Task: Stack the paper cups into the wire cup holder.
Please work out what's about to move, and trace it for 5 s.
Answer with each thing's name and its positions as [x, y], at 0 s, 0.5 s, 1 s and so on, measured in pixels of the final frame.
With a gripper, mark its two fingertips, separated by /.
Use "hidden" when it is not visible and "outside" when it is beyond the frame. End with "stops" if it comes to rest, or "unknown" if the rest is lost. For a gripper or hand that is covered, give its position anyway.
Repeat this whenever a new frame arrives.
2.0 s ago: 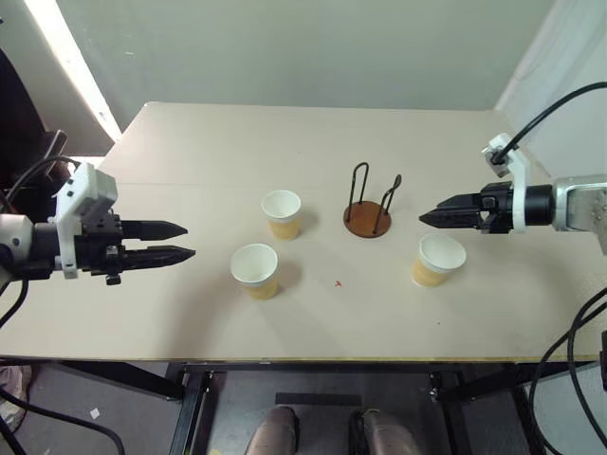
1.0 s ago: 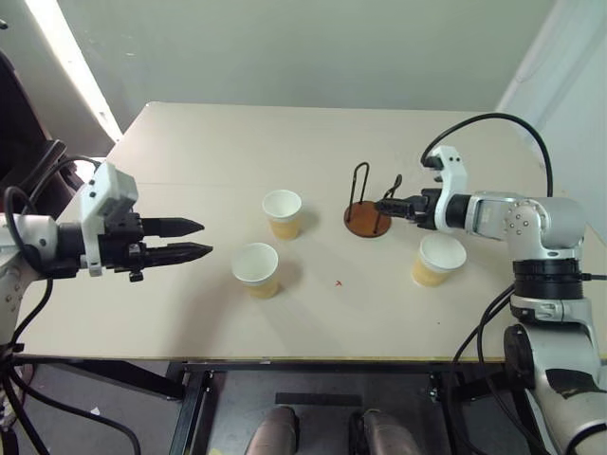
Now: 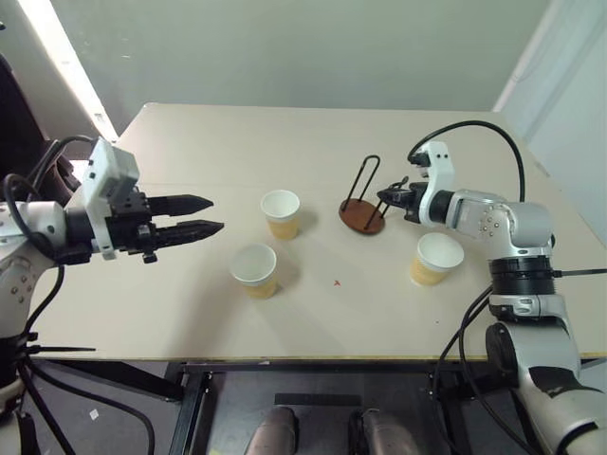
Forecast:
wire cup holder with wooden base: [367, 202] [342, 249] [340, 265] stops
yellow and white paper cup: [437, 260] [437, 260] hidden hidden [437, 260] [438, 260] [419, 246] [368, 212] [358, 230] [348, 247] [341, 258]
left gripper: [213, 203]/[225, 225] [223, 228]/[230, 251] [233, 257]/[236, 282] [246, 250]/[248, 276] [259, 243]/[260, 269] [267, 238]/[268, 265] [266, 237]/[270, 271] [255, 238]/[263, 285] [247, 232]/[253, 279] [240, 226]/[242, 272] [246, 222]/[247, 264]
right gripper: [377, 192]/[378, 196] [356, 237]/[357, 240] [350, 260]/[350, 264] [394, 252]/[392, 273] [439, 244]/[434, 282] [440, 256]/[436, 281] [423, 250]/[417, 262] [381, 215]/[375, 231] [356, 204]/[353, 235] [330, 193]/[331, 238] [313, 190]/[313, 243]

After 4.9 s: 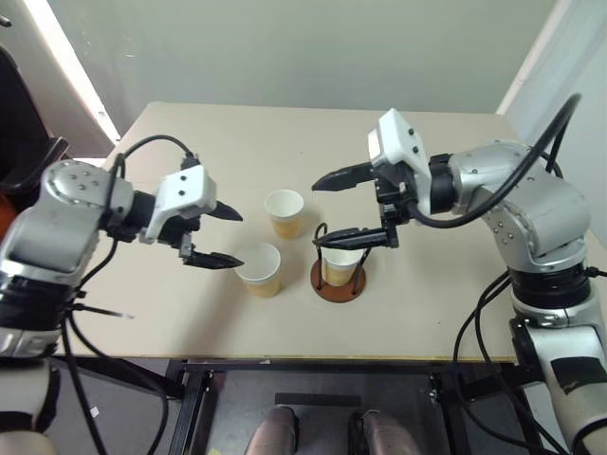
wire cup holder with wooden base: [340, 265] [340, 266] [343, 266] [346, 267] [351, 268] [357, 269] [357, 269] [357, 269] [356, 270] [353, 271] [351, 271]
yellow and white paper cup: [341, 258] [340, 258] [344, 258] [348, 258] [354, 259] [360, 262] [360, 262] [360, 262] [360, 262] stops
yellow and white paper cup: [258, 270] [258, 263] [257, 230] [289, 189] [347, 219] [357, 227] [358, 240] [362, 256] [362, 256] [359, 257] [357, 256]
yellow and white paper cup: [284, 214] [284, 214] [289, 214] [292, 213] [297, 213] [303, 214] [303, 214] [303, 215] [301, 217] [303, 216] [335, 205]
left gripper: [243, 220]/[245, 264] [258, 223]/[256, 259] [266, 200]/[263, 216] [303, 163]/[300, 168] [366, 199]/[363, 204] [375, 209]/[372, 213] [376, 215]/[371, 223] [366, 203]/[356, 224] [304, 204]/[299, 224] [302, 216]/[295, 237] [330, 208]/[325, 223]
right gripper: [311, 189]/[312, 242] [324, 194]/[323, 246] [363, 195]/[364, 246] [412, 189]/[414, 238] [418, 195]/[418, 244] [423, 197]/[419, 248] [425, 200]/[420, 251] [418, 200]/[411, 250] [386, 197]/[377, 242] [392, 197]/[383, 243] [421, 191]/[413, 239]

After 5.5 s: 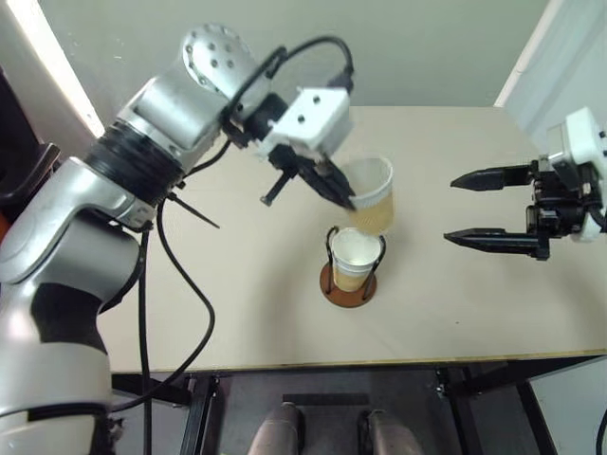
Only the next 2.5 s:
wire cup holder with wooden base: [349, 270] [349, 270] [349, 270] [345, 270] [342, 269] [336, 266]
yellow and white paper cup: [354, 263] [354, 263] [354, 263] [348, 263] [344, 261] [338, 259]
yellow and white paper cup: [355, 256] [355, 256] [355, 256] [349, 256] [345, 255] [339, 252]
yellow and white paper cup: [367, 194] [359, 219] [358, 235] [351, 247] [346, 248] [340, 246]
left gripper: [358, 200]/[355, 209] [349, 224]/[346, 234] [349, 238]/[340, 249] [343, 216]/[319, 251] [223, 226]/[215, 265] [130, 235]/[138, 273]
right gripper: [450, 185]/[443, 236] [450, 189]/[442, 240] [451, 190]/[442, 240] [434, 195]/[431, 244] [460, 196]/[460, 238] [486, 191]/[488, 229]

